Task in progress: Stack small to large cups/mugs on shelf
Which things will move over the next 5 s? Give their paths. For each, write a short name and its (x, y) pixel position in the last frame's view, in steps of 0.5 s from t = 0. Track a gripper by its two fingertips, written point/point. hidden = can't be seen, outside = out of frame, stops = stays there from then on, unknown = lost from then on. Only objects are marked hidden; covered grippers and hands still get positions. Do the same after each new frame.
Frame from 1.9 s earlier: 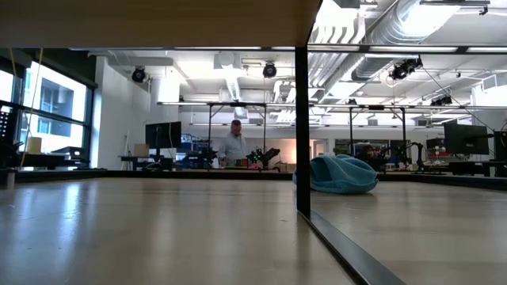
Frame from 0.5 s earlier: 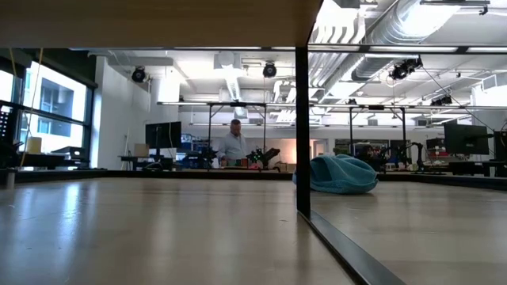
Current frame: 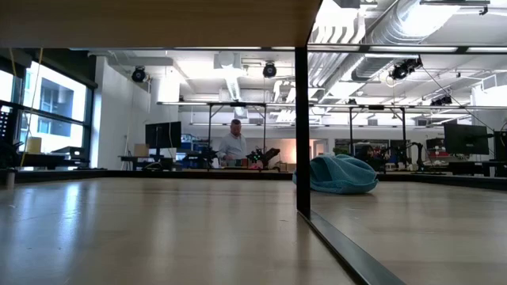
robot's left gripper: outside outside outside outside outside outside outside outside outside outside (138, 34)/outside
robot's right gripper: outside outside outside outside outside outside outside outside/(419, 11) outside/(426, 0) (422, 27)/(406, 42) (404, 62)/(395, 74)

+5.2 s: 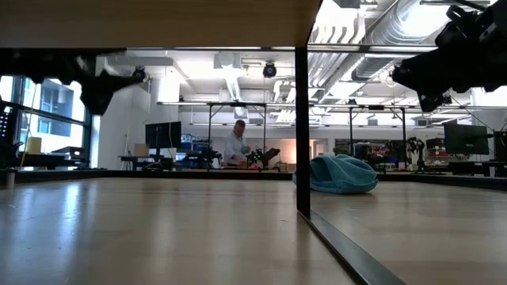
robot's left gripper: (140, 59)/(127, 29) (134, 16)/outside (120, 10)/outside (125, 41)/(99, 22) stops

